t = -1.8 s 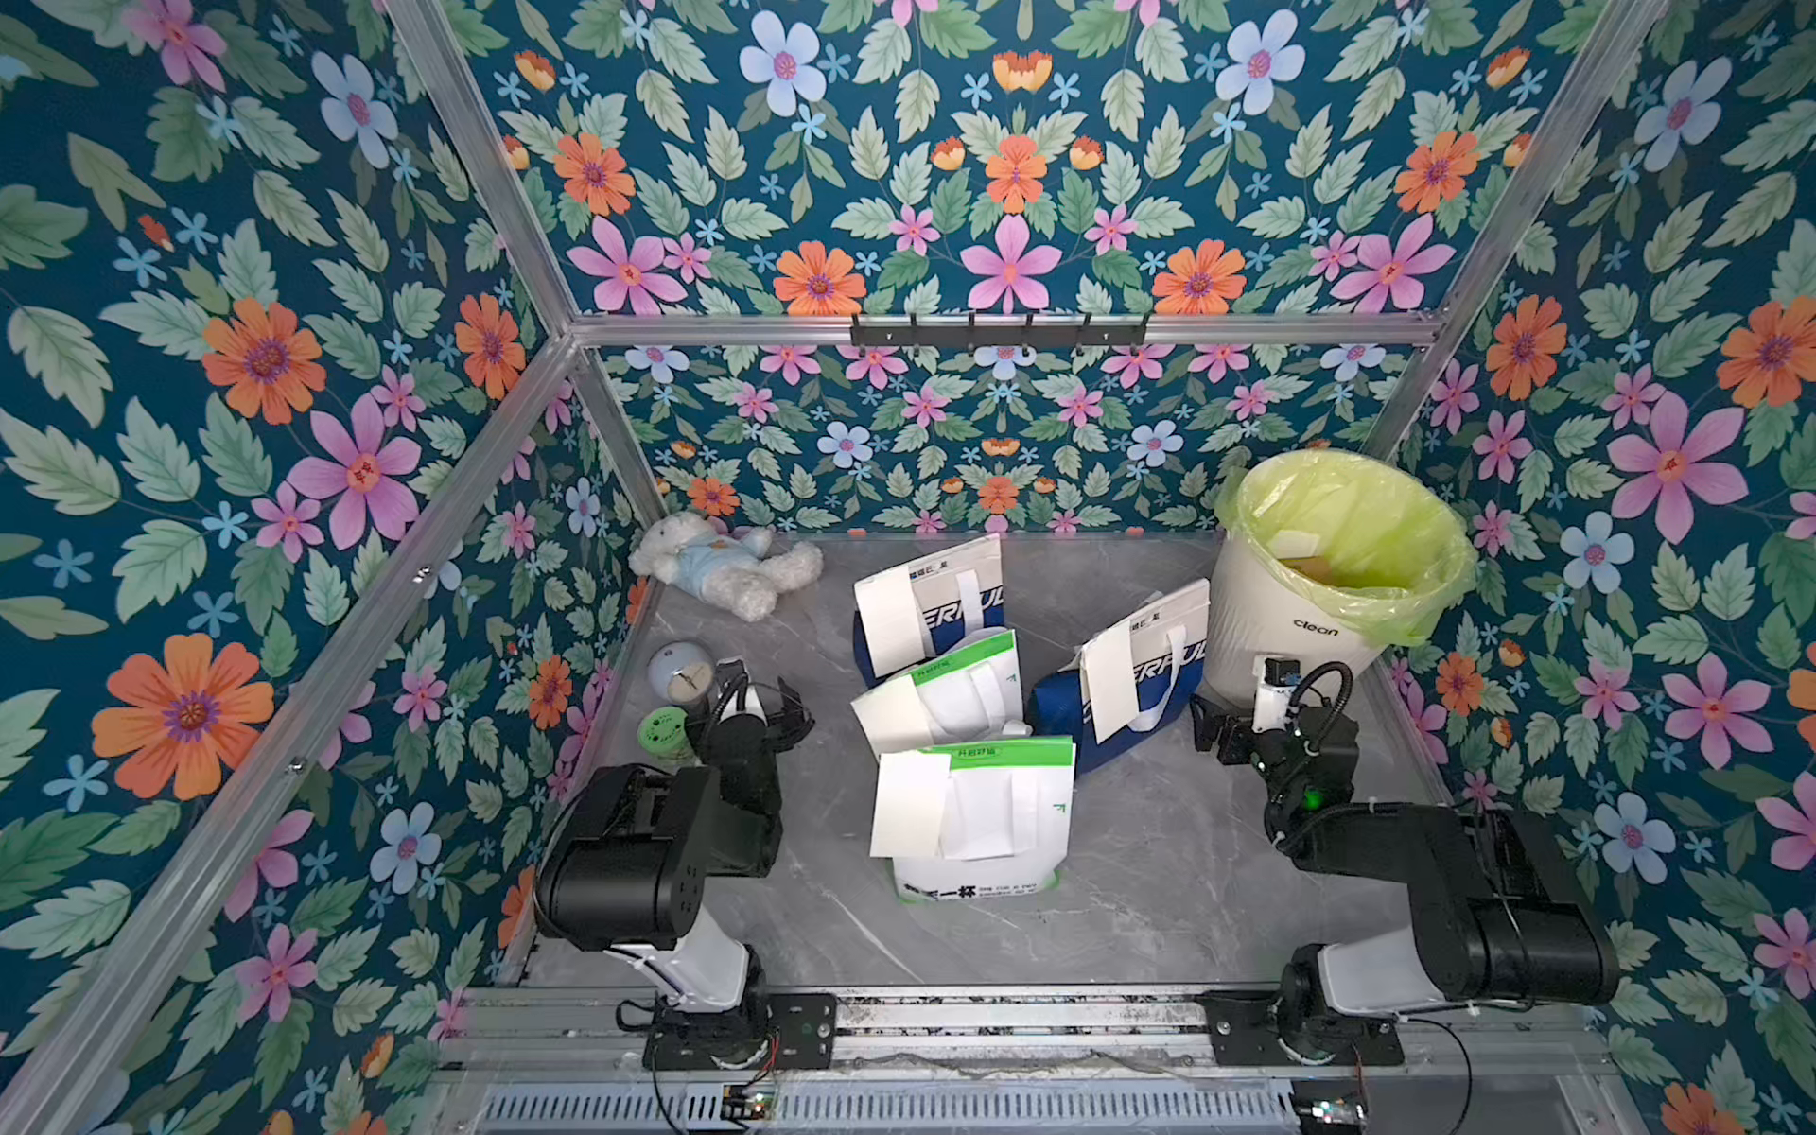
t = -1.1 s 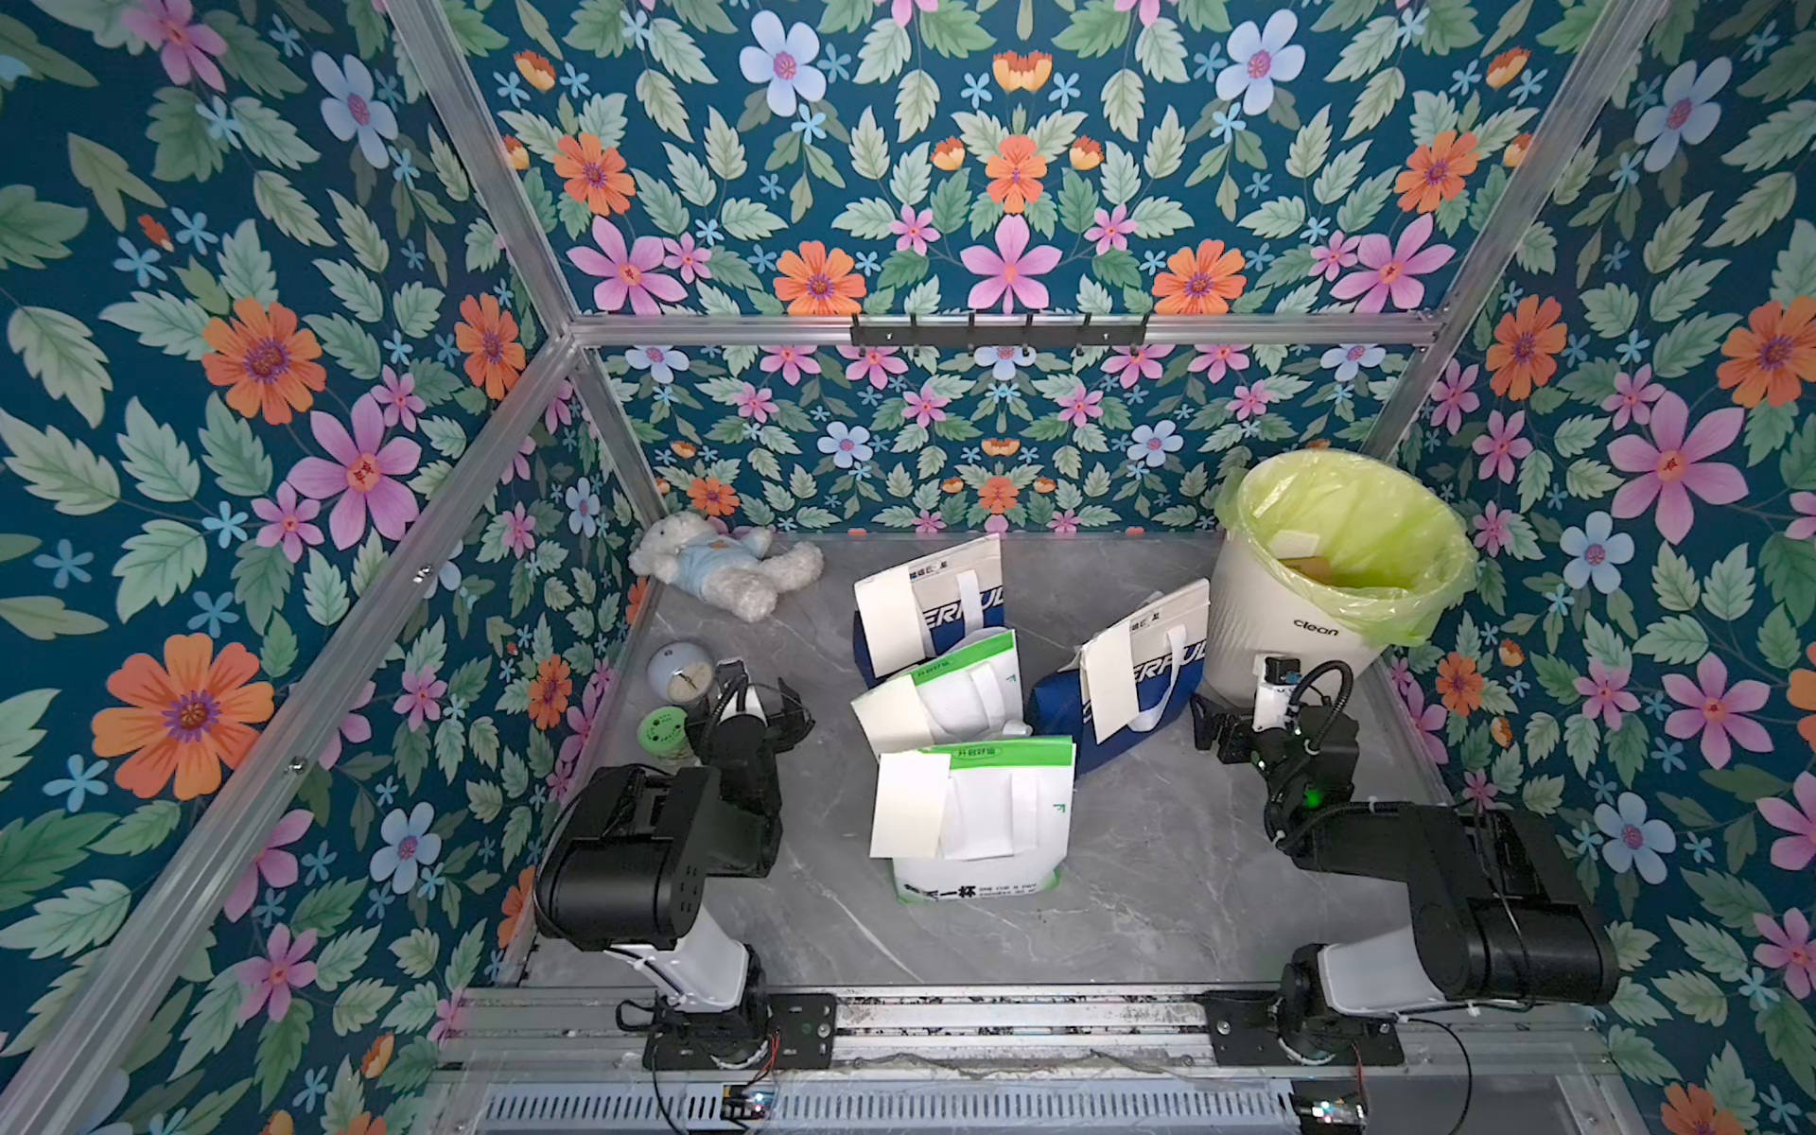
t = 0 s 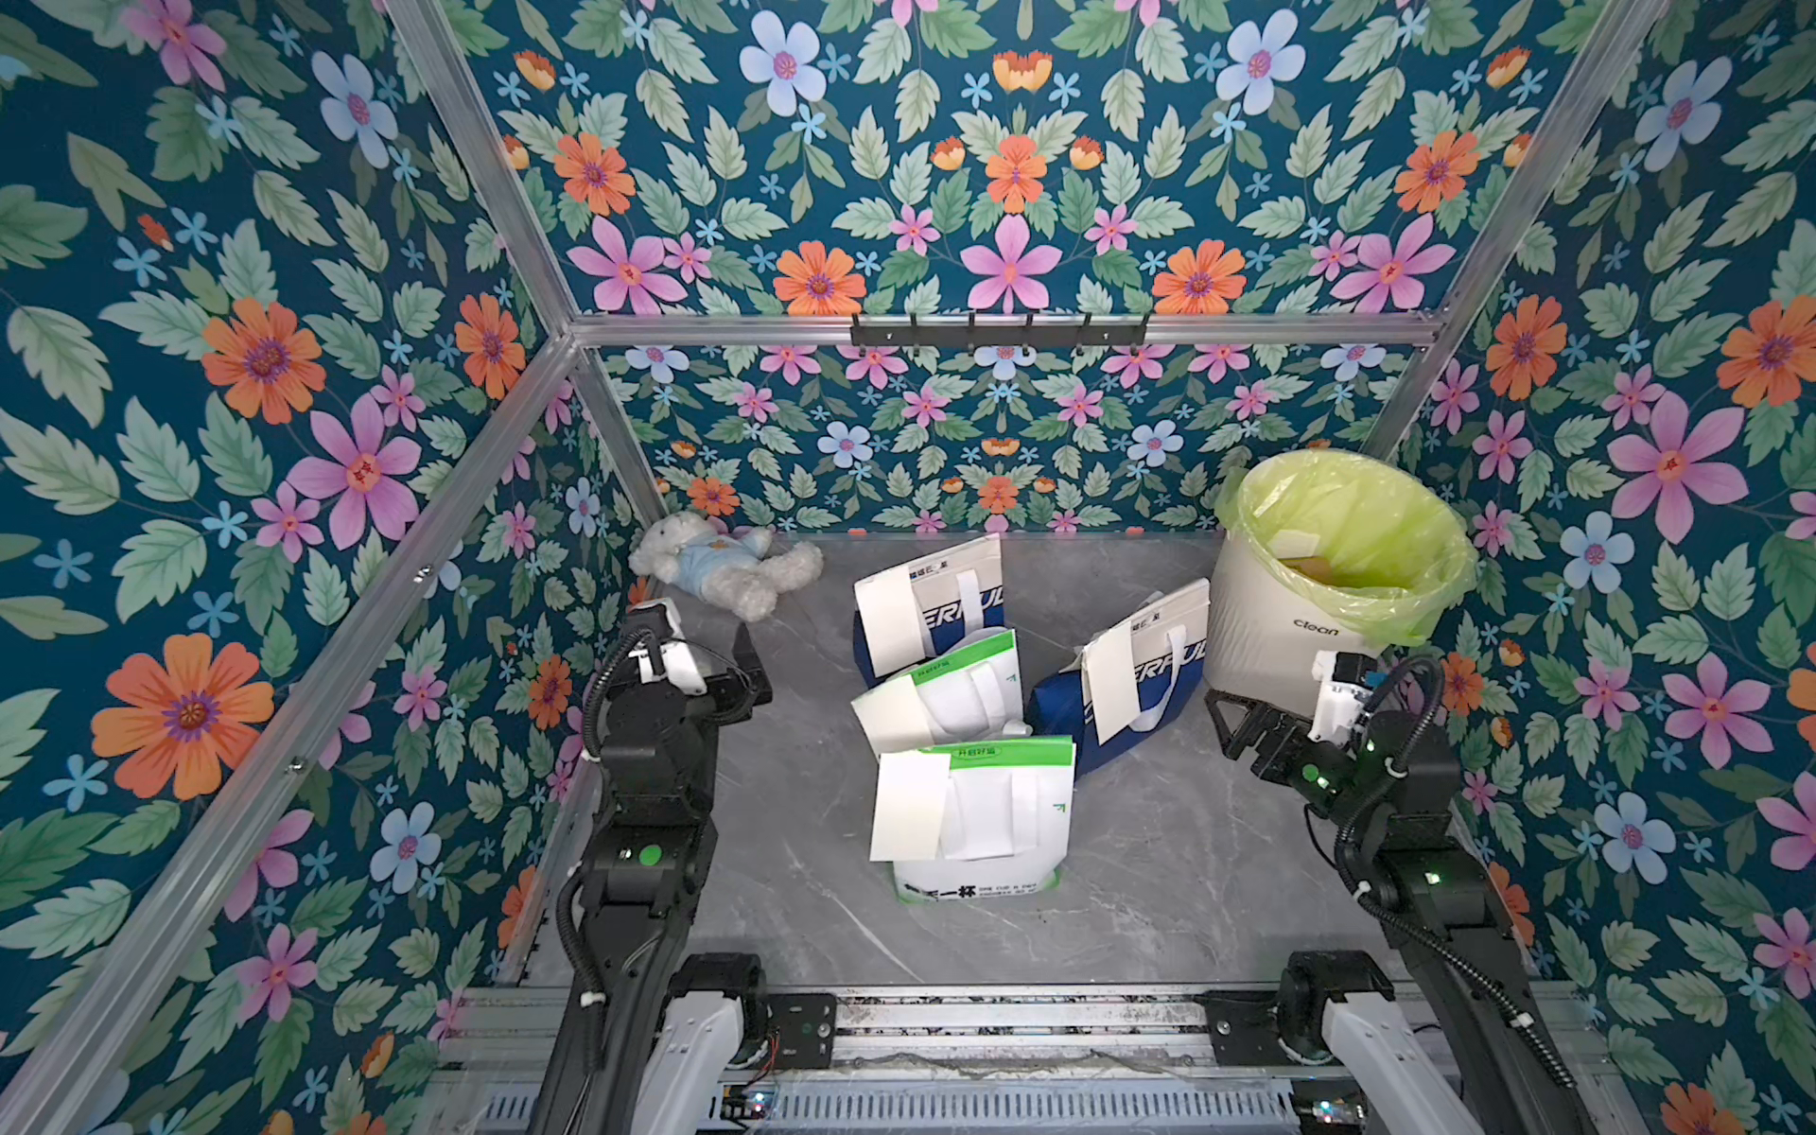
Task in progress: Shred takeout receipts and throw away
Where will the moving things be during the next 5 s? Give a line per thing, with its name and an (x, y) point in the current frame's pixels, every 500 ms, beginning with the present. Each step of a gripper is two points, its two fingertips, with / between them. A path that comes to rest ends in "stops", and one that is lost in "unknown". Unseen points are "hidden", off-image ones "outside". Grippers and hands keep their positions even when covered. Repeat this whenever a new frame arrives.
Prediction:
robot's left gripper: (653, 645)/(740, 627) (766, 645)/(837, 666) (862, 695)/(911, 727) (877, 716)/(920, 745) (880, 732)/(913, 754) (884, 728)/(914, 747) (853, 708)/(906, 737) (826, 748)/(859, 758) (829, 775)/(853, 780) (858, 776)/(874, 779) (861, 772)/(875, 774)
robot's right gripper: (1208, 695)/(1257, 712) (1149, 737)/(1188, 740) (1115, 759)/(1150, 752) (1022, 805)/(1059, 793) (959, 777)/(997, 766) (938, 772)/(973, 760) (938, 781)/(973, 769) (923, 773)/(956, 761) (908, 771)/(939, 758) (891, 762)/(919, 750) (883, 756)/(895, 750)

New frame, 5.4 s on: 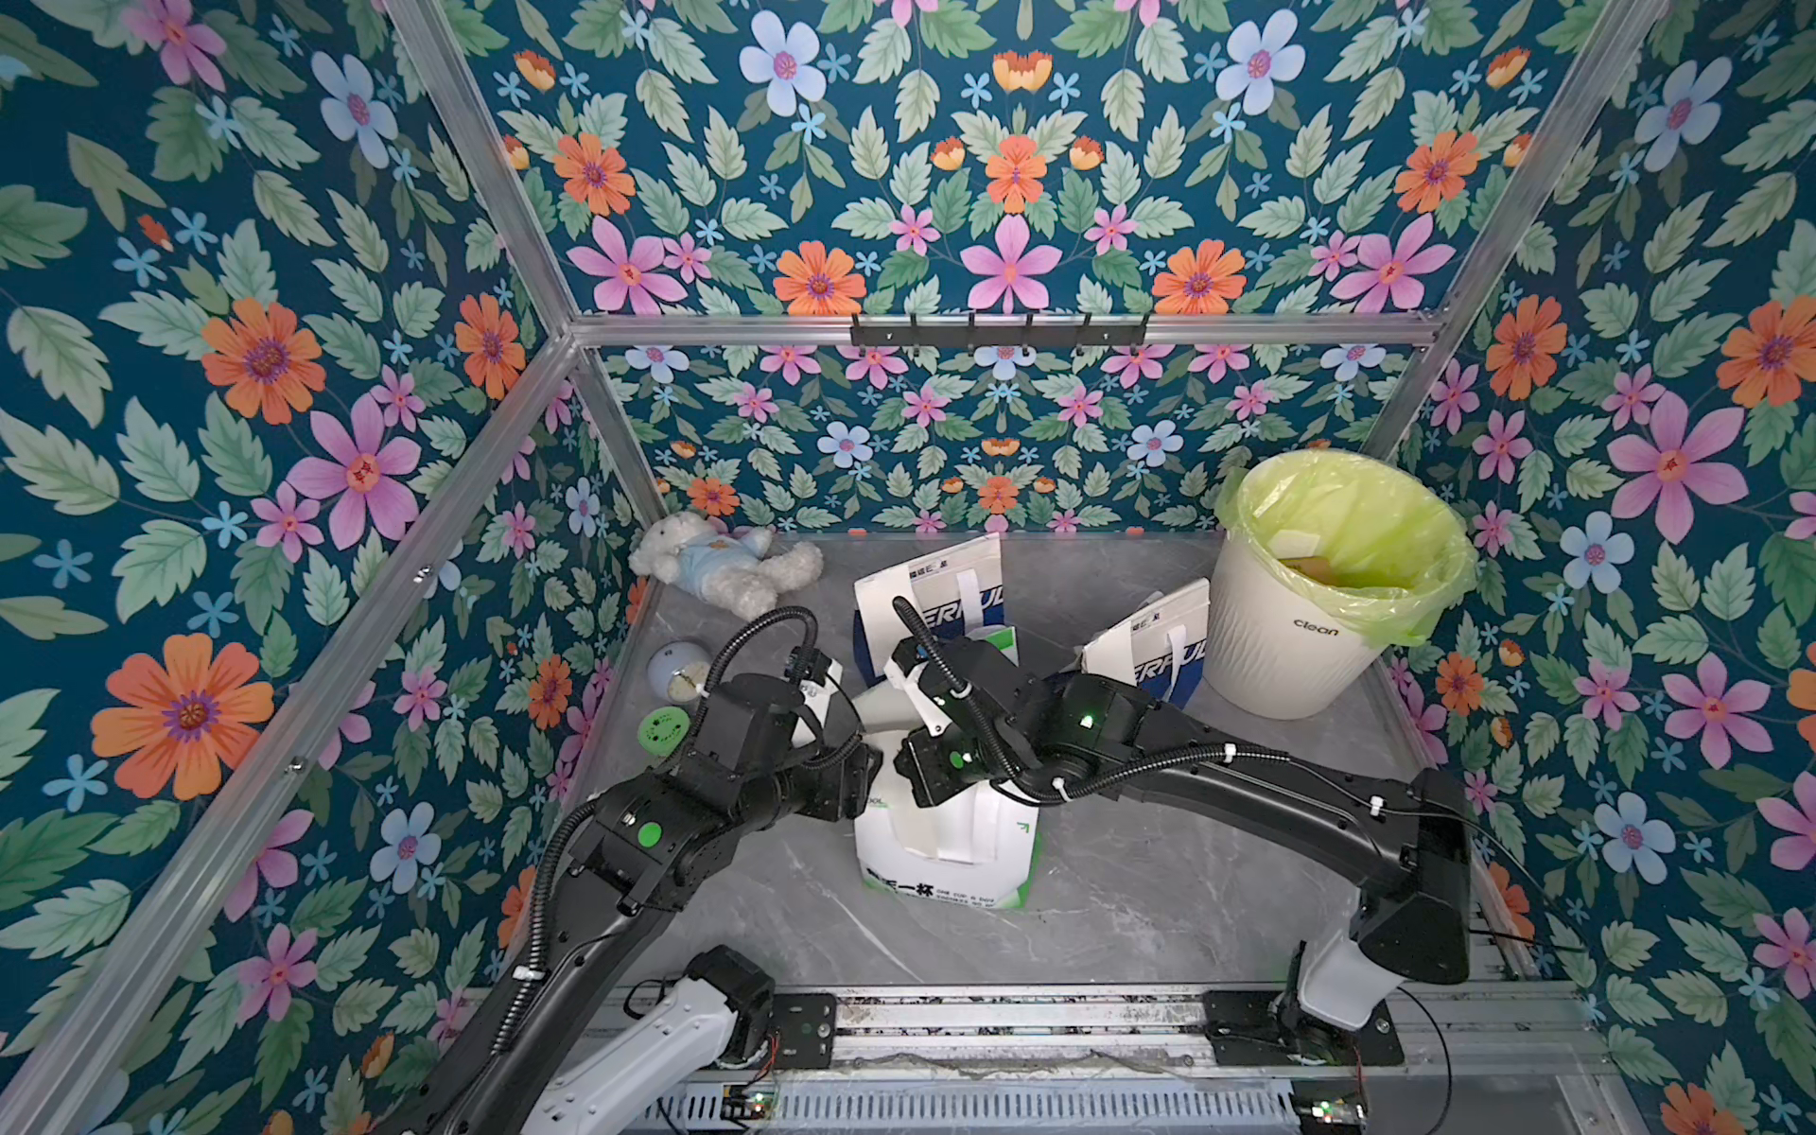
white paper receipt: (908, 792) (958, 797) (1020, 776) (1061, 763) (1059, 751) stops
robot's left gripper: (828, 751)/(883, 762) (817, 736)/(873, 757) (842, 684)/(913, 723) (980, 647)/(1012, 693) (1008, 644)/(1024, 691) (1023, 653)/(1031, 676) (1028, 662)/(1035, 681) (1030, 662)/(1032, 666) (1026, 659)/(1026, 660) (1038, 670)/(1038, 670) (1039, 673)/(1039, 673)
robot's right gripper: (898, 764)/(901, 763) (934, 766)/(936, 765) (1011, 741)/(1012, 740) (1048, 732)/(1049, 730) (1043, 720)/(1043, 719) (1033, 713)/(1033, 713) (1032, 709)/(1033, 709) (1035, 709)/(1035, 708) (1049, 701)/(1061, 687) (1040, 692)/(1053, 675) (1043, 686)/(1047, 681)

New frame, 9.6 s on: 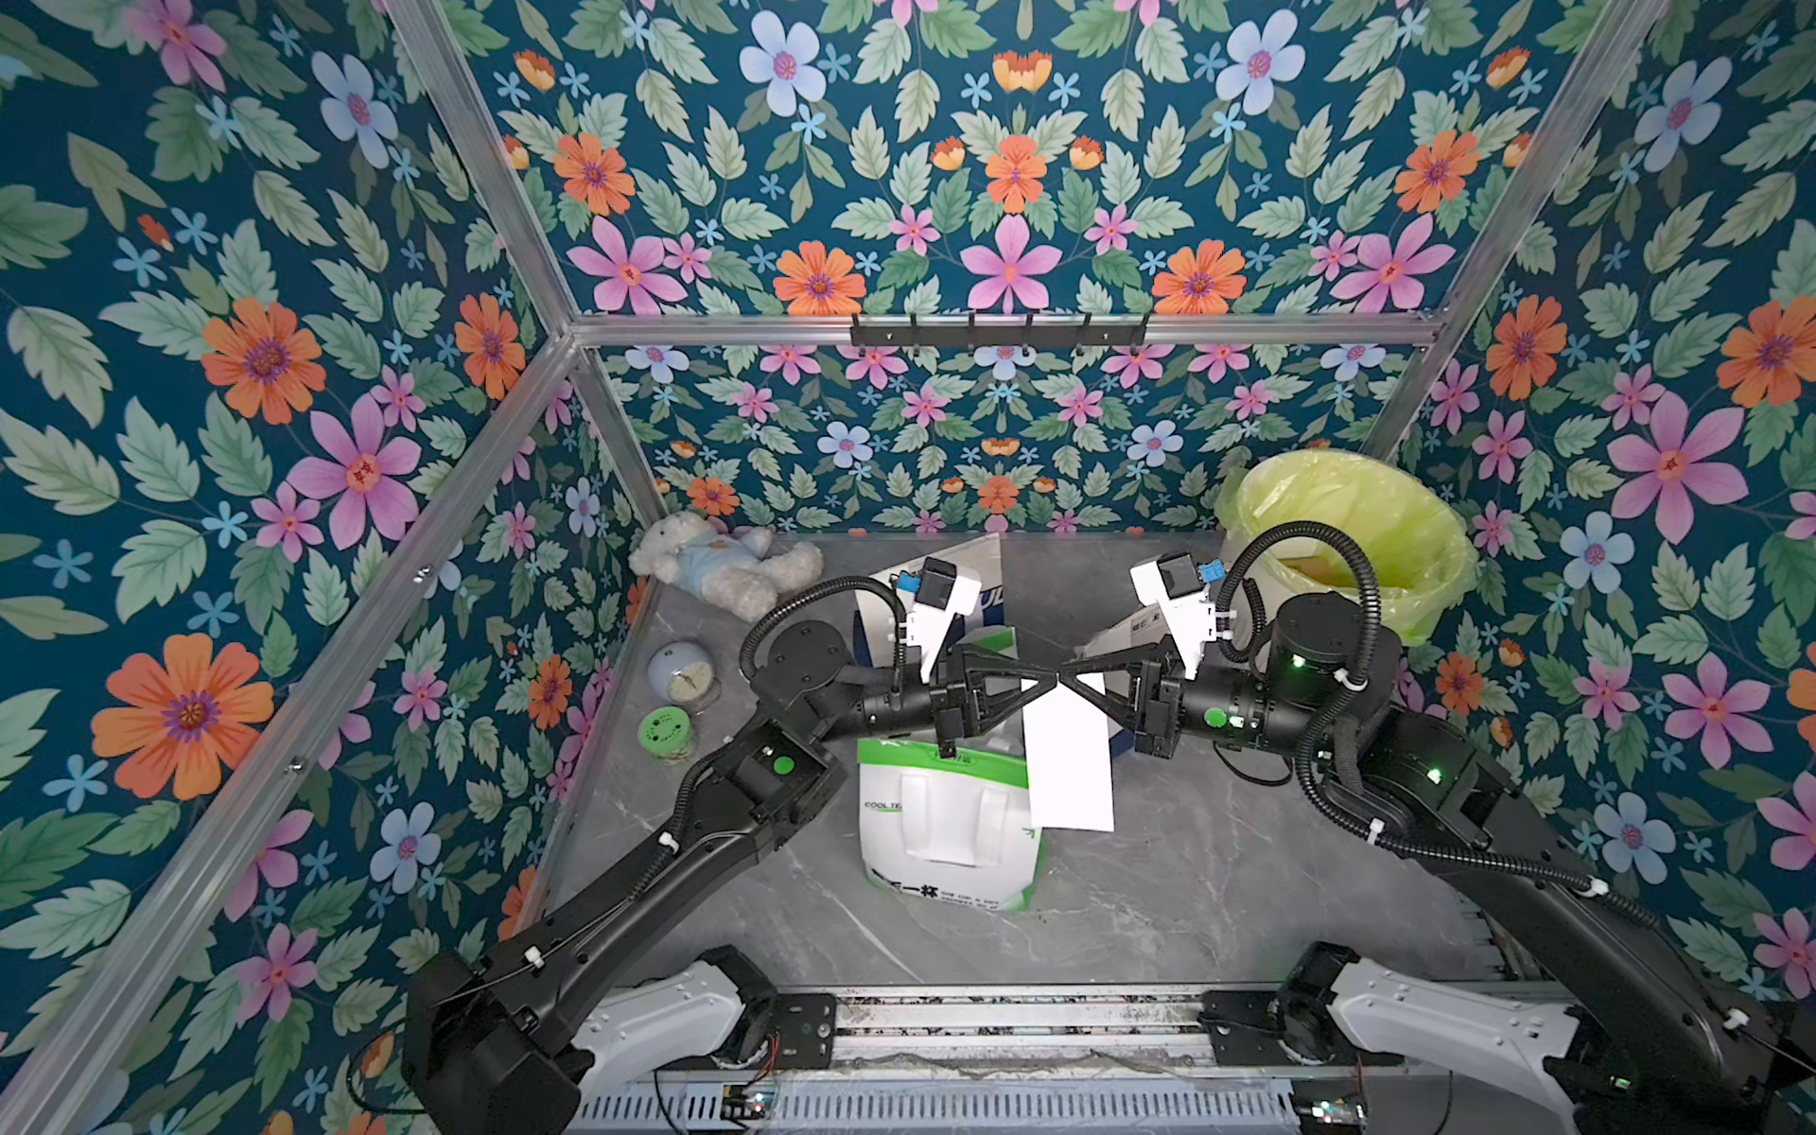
white paper receipt: (1067, 752) (1065, 743) (1061, 719) (1051, 681) (1046, 705) (1055, 708) stops
narrow torn receipt strip: hidden hidden (1120, 680) (1213, 613) (1308, 557) (1312, 521) (1317, 488) hidden hidden hidden hidden
robot's left gripper: (1055, 676)/(1056, 676) (1057, 683)/(1057, 683) (1057, 707)/(1057, 707) (1015, 671)/(1015, 671) (1049, 661)/(1049, 661) (1067, 665)/(1067, 665) stops
robot's right gripper: (1061, 672)/(1062, 672) (1057, 666)/(1057, 665) (1105, 652)/(1106, 652) (1216, 564)/(1217, 565) (1332, 493)/(1333, 494) (1396, 398)/(1397, 399) (1346, 434)/(1347, 434) (1291, 462)/(1293, 462) (1277, 488)/(1300, 491) (1255, 494)/(1308, 519) (1238, 528)/(1273, 552)

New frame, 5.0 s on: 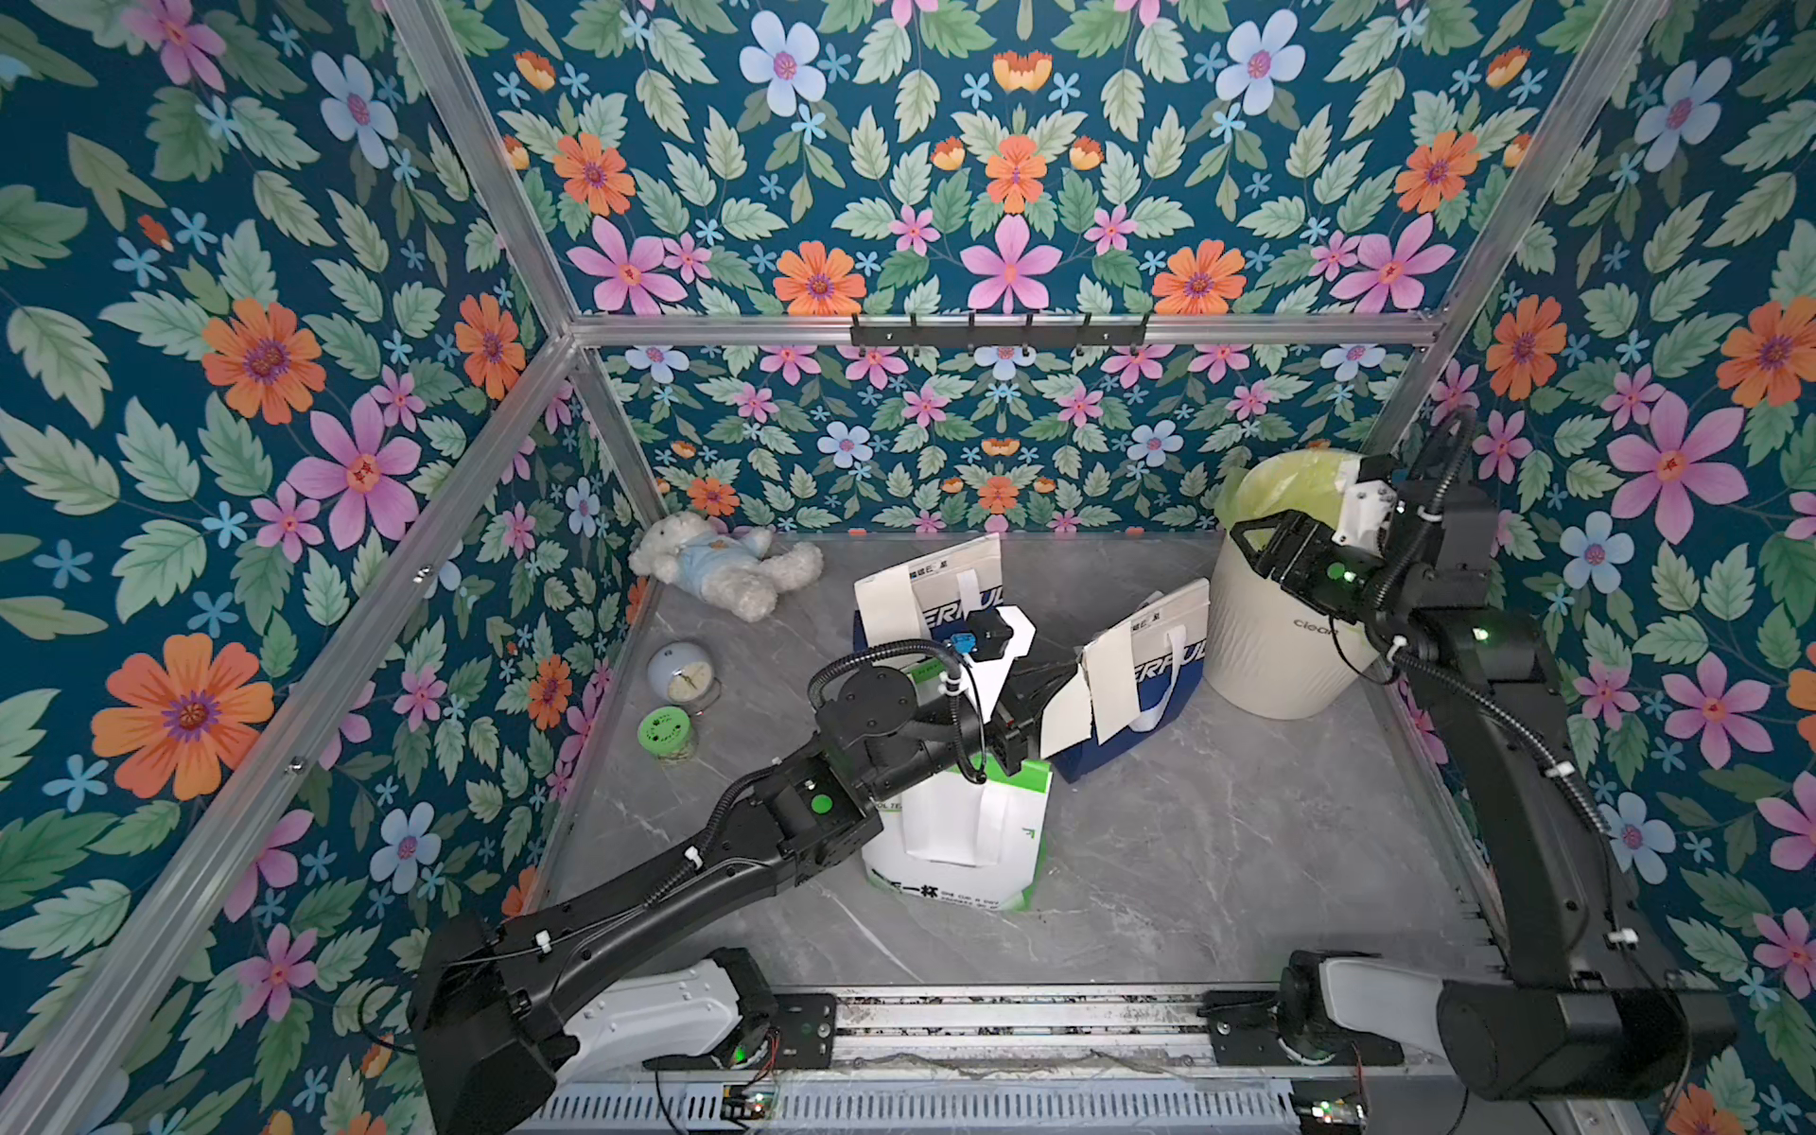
white paper receipt: (1061, 712) (1078, 704) (1075, 695) (1073, 693) (1078, 699) (1088, 733) (1099, 754) (1106, 750) (1108, 743) (1109, 735) (1115, 727)
robot's left gripper: (1074, 665)/(1074, 665) (1057, 656)/(1057, 656) (1033, 647)/(1033, 647) (1019, 640)/(1019, 640) (1003, 603)/(1032, 634) (1035, 584)/(1086, 676) (1084, 625)/(1094, 694) (1104, 660)/(1109, 707) (1103, 674)/(1107, 706) (1102, 691)/(1104, 704) (1109, 695)/(1109, 695)
robot's right gripper: (1238, 528)/(1273, 552) (1175, 587)/(1175, 586) (1106, 657)/(1098, 643) (1086, 675)/(1082, 666) (1093, 677)/(1093, 677) (1108, 731)/(1109, 731) (1126, 747)/(1126, 746) (1122, 736)/(1122, 736) (1125, 730)/(1125, 729) (1126, 724)/(1126, 723) (1127, 715)/(1133, 705)

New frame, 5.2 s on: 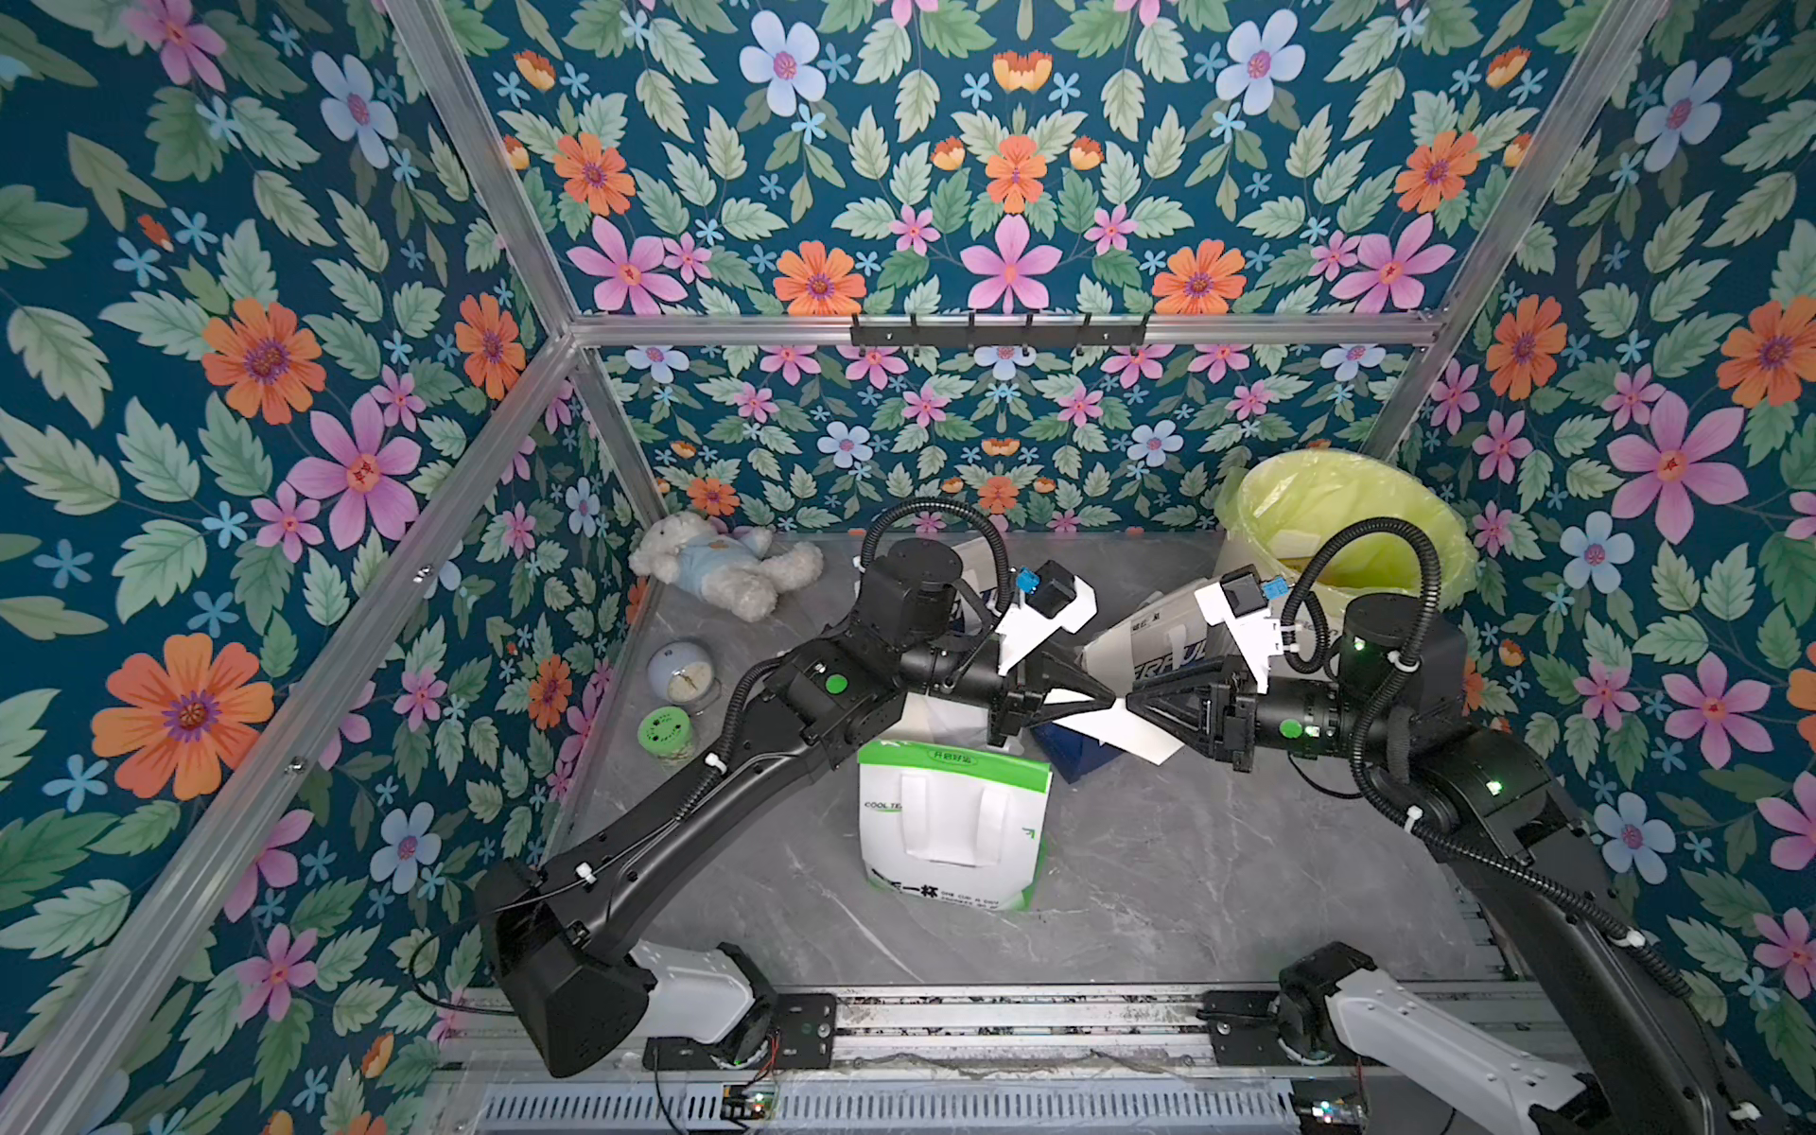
white paper receipt: (1118, 724) (1118, 718) (1118, 706) (1076, 673) (1045, 652) (1051, 655) (1062, 662) (1064, 674) stops
wide torn receipt piece: hidden hidden (1155, 707) (1179, 677) hidden hidden hidden hidden hidden hidden hidden
robot's left gripper: (1114, 700)/(1114, 700) (1118, 691)/(1118, 691) (1109, 683)/(1109, 683) (1082, 646)/(1082, 646) (1044, 614)/(1044, 614) (1060, 624)/(1060, 624) (1072, 637)/(1072, 637) (1071, 649)/(1071, 649) stops
robot's right gripper: (1127, 701)/(1133, 691) (1119, 689)/(1120, 686) (1121, 678)/(1121, 678) (1163, 660)/(1165, 660) (1263, 519)/(1265, 519) (1290, 419)/(1292, 419) (1306, 452)/(1309, 452) (1253, 490)/(1317, 499) (1239, 528)/(1298, 538) (1232, 551)/(1274, 553) (1251, 562)/(1269, 562)

